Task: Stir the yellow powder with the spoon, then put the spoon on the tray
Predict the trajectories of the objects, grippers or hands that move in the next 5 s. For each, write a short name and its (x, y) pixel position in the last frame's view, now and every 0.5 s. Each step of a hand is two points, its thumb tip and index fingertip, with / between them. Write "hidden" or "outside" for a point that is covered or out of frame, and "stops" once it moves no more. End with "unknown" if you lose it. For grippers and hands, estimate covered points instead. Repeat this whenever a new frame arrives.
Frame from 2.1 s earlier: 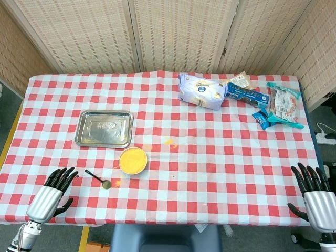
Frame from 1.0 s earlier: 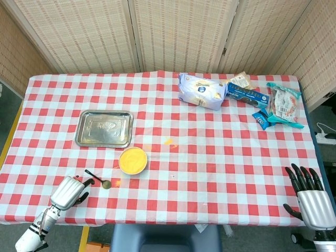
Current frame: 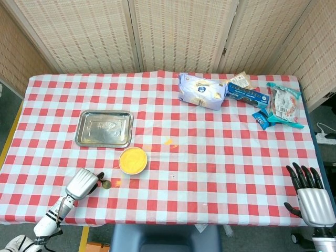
long-handled metal spoon: (99, 180) (99, 180) (97, 181) (95, 183) (95, 185) (101, 174) (115, 163) (126, 160) stops
left robot hand: (98, 184)/(102, 177) (99, 183)/(102, 178) (98, 183)/(101, 178) (97, 185)/(98, 182) (96, 186)/(97, 184) (102, 175)/(103, 172) (116, 164)/(117, 161) (128, 162)/(131, 154) (122, 161)/(127, 149) (107, 161)/(111, 152) (104, 163)/(106, 157)
right robot hand: (285, 203)/(287, 166) (286, 203)/(288, 166) (285, 203)/(288, 166) (285, 204)/(287, 167) (284, 204)/(286, 167) (285, 202)/(287, 166) (288, 200)/(291, 163) (290, 199)/(295, 162) (290, 200)/(295, 162) (287, 202)/(290, 164) (284, 204)/(287, 166)

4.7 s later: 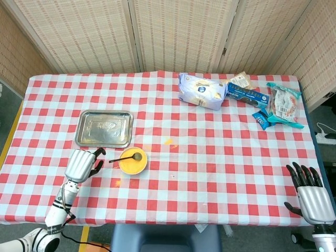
left robot hand: (102, 161)/(105, 154) (105, 165)/(107, 159) (109, 164)/(111, 159) (110, 163)/(112, 159) (110, 162)/(111, 158) (110, 161)/(111, 158) (109, 161)/(110, 157) (109, 161)/(110, 157) stops

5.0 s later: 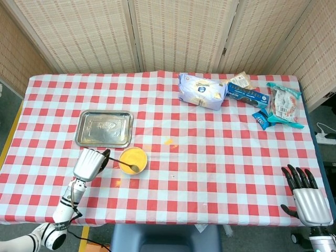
long-handled metal spoon: (124, 163) (125, 160) (122, 152) (121, 153) (117, 156) (118, 161) (123, 157) (124, 154) (122, 157) (119, 161) (118, 164)
left robot hand: (108, 159)/(109, 155) (109, 157)/(110, 153) (110, 149)/(111, 146) (111, 150)/(112, 147) (108, 155)/(109, 152) (108, 158)/(109, 155) (111, 154)/(113, 150) (114, 152)/(116, 147) (111, 155)/(113, 151) (108, 159)/(109, 155) (106, 161)/(108, 157)

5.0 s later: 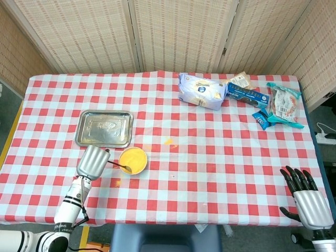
long-handled metal spoon: (118, 164) (120, 164) (125, 153) (118, 158) (117, 160) (121, 156) (124, 152) (127, 152) (121, 154) (118, 158) (123, 156)
left robot hand: (106, 161)/(108, 157) (110, 159)/(112, 154) (113, 149)/(116, 145) (107, 154)/(108, 150) (106, 156)/(108, 152) (110, 152)/(112, 148) (113, 149)/(115, 145) (115, 148)/(117, 144) (110, 151)/(112, 146) (106, 154)/(107, 149) (108, 152)/(111, 147)

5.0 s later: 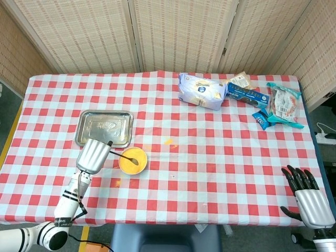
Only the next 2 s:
long-handled metal spoon: (123, 156) (117, 141) (112, 130) (111, 130) (112, 134)
left robot hand: (108, 152)/(111, 147) (103, 140)/(105, 135) (98, 131)/(100, 127) (99, 130)/(101, 119) (102, 131)/(106, 109)

